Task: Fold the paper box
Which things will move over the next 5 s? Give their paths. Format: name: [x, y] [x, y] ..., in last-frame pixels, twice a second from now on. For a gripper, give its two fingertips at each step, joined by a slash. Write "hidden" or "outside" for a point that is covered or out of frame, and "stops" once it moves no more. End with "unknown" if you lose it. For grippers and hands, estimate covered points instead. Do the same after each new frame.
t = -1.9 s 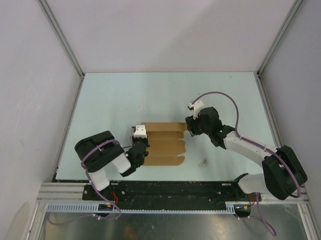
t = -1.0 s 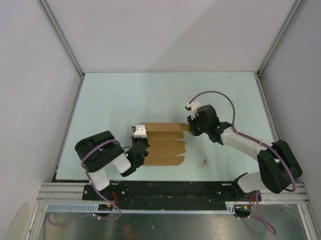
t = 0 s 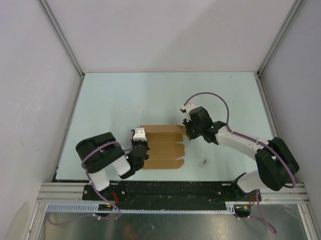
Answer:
robot's left gripper: [142, 134]/[145, 134] [141, 133]/[148, 132] [141, 140]/[152, 140] [140, 146]/[150, 147] [138, 126]/[148, 127] [140, 120]/[150, 121] [146, 120]/[155, 122] [147, 121]/[155, 123] stops
robot's right gripper: [187, 133]/[187, 133] [188, 132]/[189, 132] [189, 130]/[189, 130] [190, 129]/[191, 128] [190, 127]/[190, 127] [183, 121]/[185, 119] [184, 115]/[188, 113] [181, 123]/[184, 123] [181, 121]/[184, 121] [182, 121]/[182, 120] [176, 121]/[177, 121]

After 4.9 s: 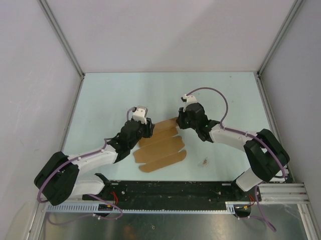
robot's right gripper: [177, 121]/[177, 120] [174, 125]/[175, 124] [169, 126]/[170, 125] [168, 126]/[168, 126] [168, 123]/[168, 123] [172, 120]/[175, 120] [167, 121]/[172, 121] [165, 126]/[170, 126] [166, 127]/[167, 127] [166, 127]/[170, 127] [177, 125]/[180, 126]

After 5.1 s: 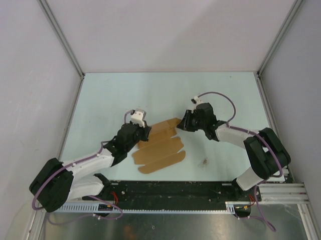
robot's right gripper: [178, 126]/[180, 126] [178, 131]/[179, 131] [179, 130]/[180, 130] [176, 130]/[177, 130] [168, 132]/[169, 132] [165, 134]/[166, 134] [165, 134]/[166, 134] [164, 133]/[165, 133] [168, 131]/[170, 130] [177, 122]/[182, 121] [180, 125]/[187, 120]

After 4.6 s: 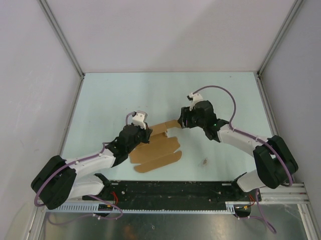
robot's right gripper: [179, 121]/[187, 119] [179, 126]/[186, 121] [178, 125]/[183, 120] [179, 123]/[180, 122] [179, 123]/[179, 123] [178, 123]/[178, 123] [174, 127]/[174, 127] [175, 127]/[175, 127] [174, 122]/[174, 122] [171, 125]/[171, 125] [167, 130]/[168, 129]

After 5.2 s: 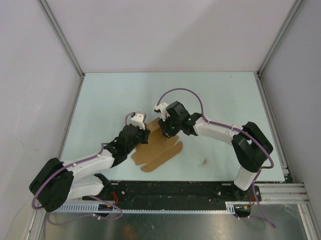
robot's left gripper: [150, 130]/[150, 130] [150, 130]/[150, 130] [149, 130]/[150, 130] [147, 127]/[150, 127] [145, 124]/[148, 124] [143, 118]/[145, 119] [144, 121]/[145, 121] [145, 122]/[146, 122] stops
robot's right gripper: [164, 134]/[167, 131] [158, 134]/[161, 131] [165, 129]/[169, 124] [167, 132]/[172, 125] [170, 126]/[175, 118] [178, 112]/[183, 107] [173, 117]/[176, 113] [169, 123]/[171, 119] [166, 126]/[168, 122] [163, 129]/[165, 124] [161, 131]/[162, 126]

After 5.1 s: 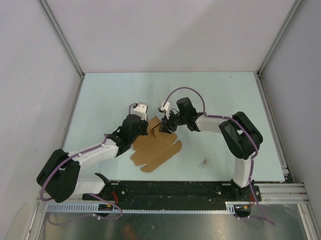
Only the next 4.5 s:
robot's left gripper: [147, 123]/[147, 123] [147, 123]/[148, 123] [148, 123]/[148, 123] [149, 123]/[150, 123] [147, 121]/[148, 122] [144, 122]/[146, 122] [151, 126]/[162, 132] [144, 131]/[154, 137] [140, 132]/[148, 137] [140, 133]/[143, 134]
robot's right gripper: [160, 131]/[161, 126] [156, 131]/[159, 124] [156, 127]/[157, 125] [154, 126]/[154, 125] [154, 127]/[156, 124] [160, 120]/[164, 114] [177, 125]/[186, 117] [183, 129]/[193, 123] [183, 132]/[193, 125] [182, 132]/[192, 125]

